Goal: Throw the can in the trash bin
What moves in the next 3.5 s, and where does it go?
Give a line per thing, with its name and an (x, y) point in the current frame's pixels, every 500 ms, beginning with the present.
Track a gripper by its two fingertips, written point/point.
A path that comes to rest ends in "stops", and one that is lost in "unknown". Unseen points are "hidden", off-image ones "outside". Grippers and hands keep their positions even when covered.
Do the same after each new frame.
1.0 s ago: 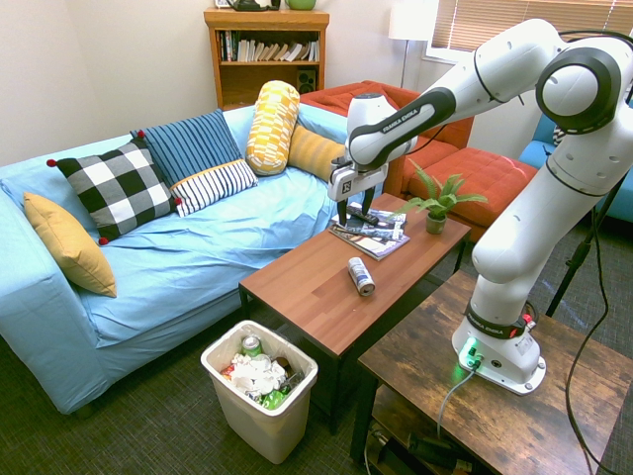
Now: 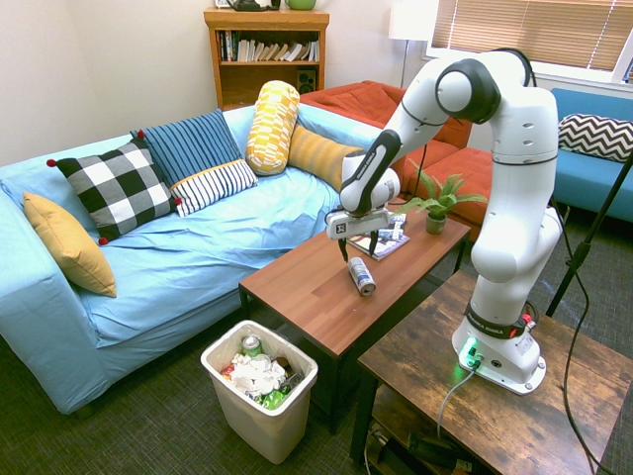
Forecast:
silver and blue can: (361, 276) (361, 276) (361, 276) (355, 273) (314, 276) (265, 309) (255, 333) (256, 332)
robot gripper: (346, 261)/(371, 256) (345, 277)/(369, 272) (349, 280)/(370, 276) (346, 274)/(361, 271) (305, 278)/(318, 271) (254, 312)/(267, 301) (244, 337)/(257, 323) (245, 336)/(258, 322)

